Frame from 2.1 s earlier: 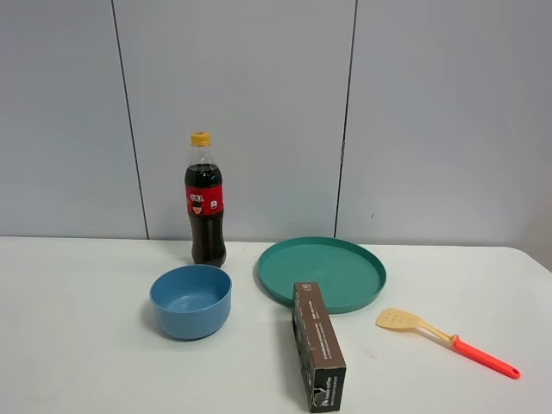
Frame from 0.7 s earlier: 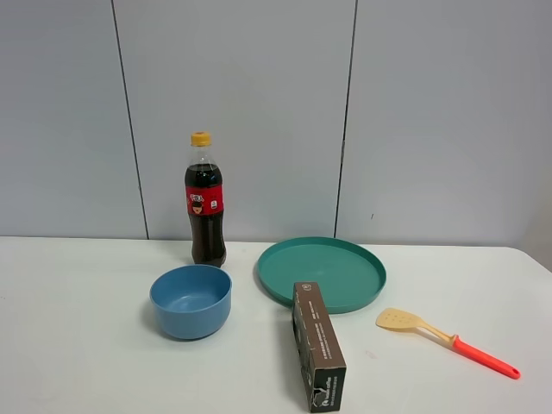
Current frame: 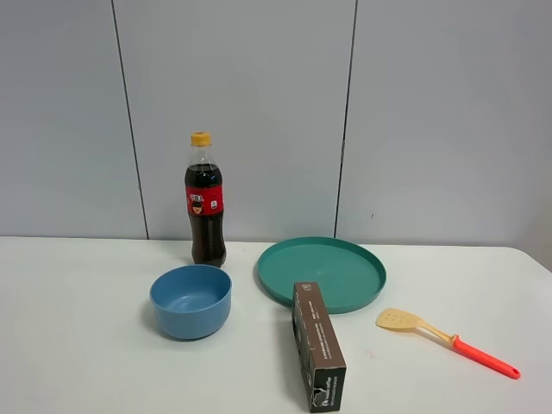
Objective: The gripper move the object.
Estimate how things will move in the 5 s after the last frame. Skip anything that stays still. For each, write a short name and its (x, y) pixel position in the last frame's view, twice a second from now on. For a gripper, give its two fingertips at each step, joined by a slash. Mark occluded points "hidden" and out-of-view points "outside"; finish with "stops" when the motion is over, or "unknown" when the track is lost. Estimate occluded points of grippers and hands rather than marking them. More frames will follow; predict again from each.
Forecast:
black robot gripper: outside outside outside outside outside (504, 266)/(519, 255) (433, 295)/(472, 257) (427, 314)/(463, 274) (416, 324)/(453, 288) (405, 334)/(444, 301) (404, 349)/(443, 317)

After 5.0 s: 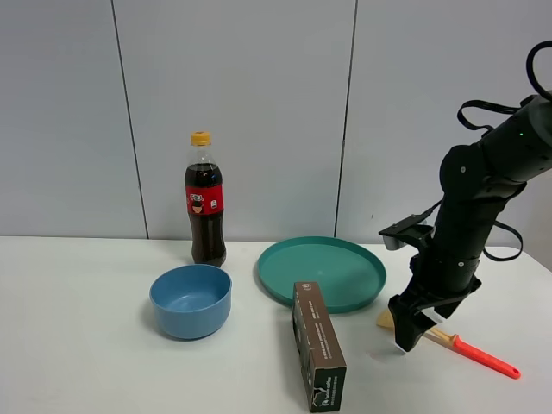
yellow spatula with red handle: (446, 340) (446, 340) (445, 343) (400, 257) (253, 170) (178, 220) (174, 246) (177, 270) (176, 280) stops
black robot gripper: (404, 349)/(443, 317) (413, 351)/(429, 334) (425, 342)/(431, 333) (379, 251)/(385, 244) (240, 166)/(247, 160) (168, 221)/(175, 214) (166, 248)/(173, 240) (170, 273)/(177, 265) (170, 284)/(184, 264) (164, 277)/(191, 251) (184, 249)/(228, 223)

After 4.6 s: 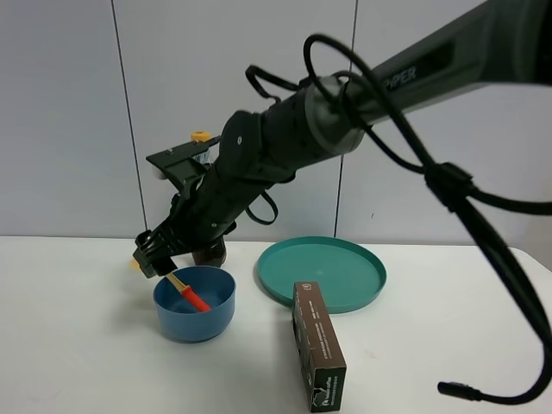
black robot gripper: (161, 273)/(193, 247) (193, 240)/(242, 214) (255, 175)/(315, 148) (386, 138)/(452, 111) (473, 147)/(543, 121) outside outside outside outside outside outside

